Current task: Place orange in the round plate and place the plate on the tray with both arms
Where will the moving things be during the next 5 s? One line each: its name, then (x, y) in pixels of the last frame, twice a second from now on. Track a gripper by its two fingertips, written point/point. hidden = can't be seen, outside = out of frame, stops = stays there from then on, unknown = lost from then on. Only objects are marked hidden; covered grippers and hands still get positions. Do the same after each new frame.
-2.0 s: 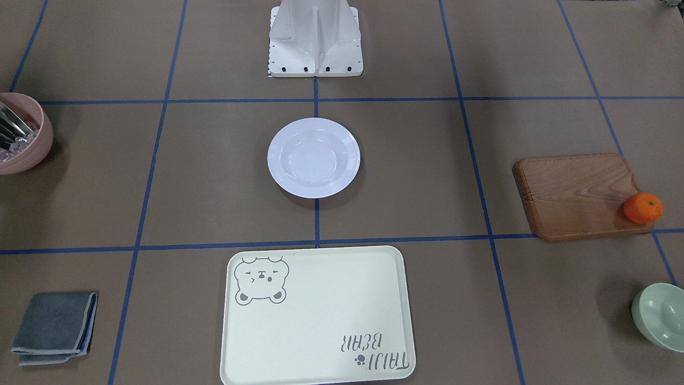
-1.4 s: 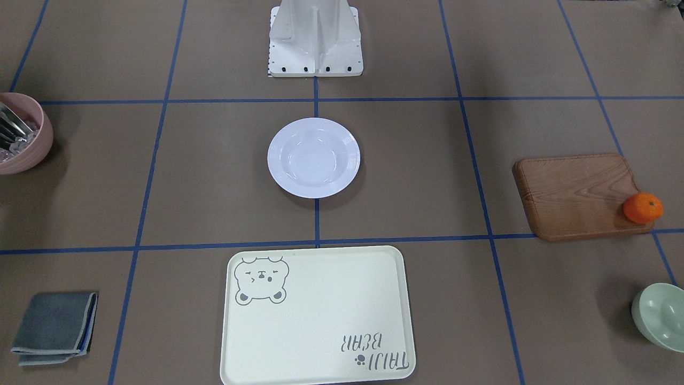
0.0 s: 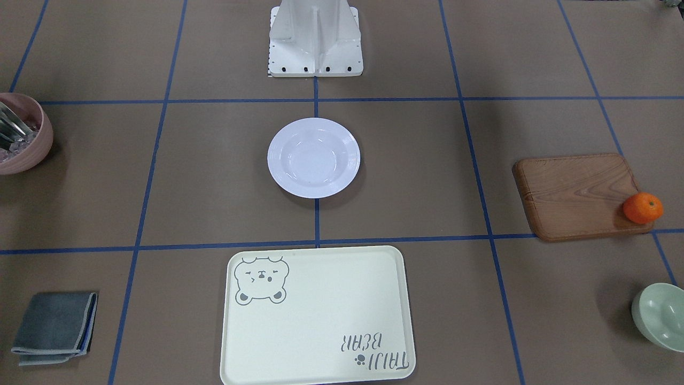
orange: (642, 209) (642, 209) (642, 209) (642, 209) (624, 206) (603, 204) (582, 201) (471, 185) (359, 169) (324, 164) (320, 163)
robot's left gripper: outside outside outside/(646, 189) (671, 212)/(631, 201) (662, 213)/(624, 202) (646, 212)/(617, 203) (594, 205)/(565, 198) (459, 185)/(429, 183) (359, 166)/(329, 168) (332, 160)/(304, 163) (332, 160)/(305, 163)
robot's right gripper: outside (47, 190)/outside (74, 186)/(24, 194) (76, 186)/(26, 193) (76, 186)/(27, 193) (77, 186)/(27, 193) (84, 187)/(36, 193) (104, 188)/(63, 188) (109, 187)/(72, 184) stops

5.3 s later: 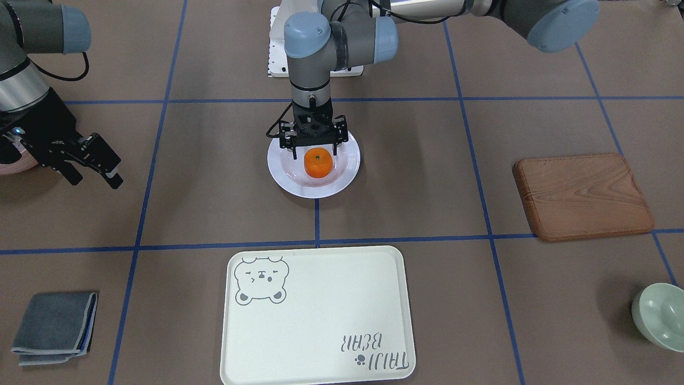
orange: (317, 163) (317, 163) (317, 163) (317, 163) (317, 163) (317, 163) (318, 163) (320, 165) (327, 173) (333, 182) (339, 202)
white round plate: (313, 157) (313, 157) (313, 157) (313, 157) (313, 157) (313, 157) (314, 158) (316, 160) (320, 166) (324, 171) (329, 188)
robot's left gripper: (334, 155)/(299, 158) (386, 163)/(344, 161) (533, 196)/(485, 189) (661, 195)/(608, 187) outside outside outside outside outside outside outside
robot's right gripper: (118, 185)/(81, 182) (135, 174)/(100, 171) (191, 151)/(164, 147) (237, 131)/(217, 128) (267, 117)/(250, 116) (290, 132)/(277, 129) (291, 136)/(278, 133) (296, 145)/(285, 141) (294, 147)/(290, 146) (293, 153)/(291, 153) (294, 155)/(293, 155)

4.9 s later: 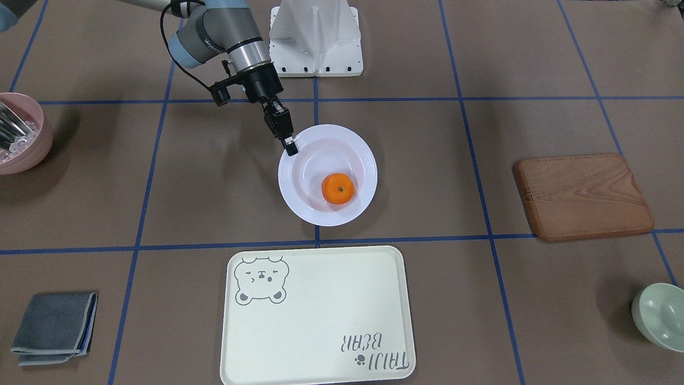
orange: (338, 188) (344, 235) (338, 301) (329, 346) (328, 343) stops
white round plate: (327, 175) (335, 220) (331, 283) (324, 328) stops
robot's right gripper: (294, 155)/(293, 155) (293, 173)/(293, 174) (298, 259)/(298, 259) (294, 295)/(294, 294) (303, 272)/(296, 267) (292, 273)/(260, 260) (202, 285)/(154, 273) (23, 287)/outside outside outside outside

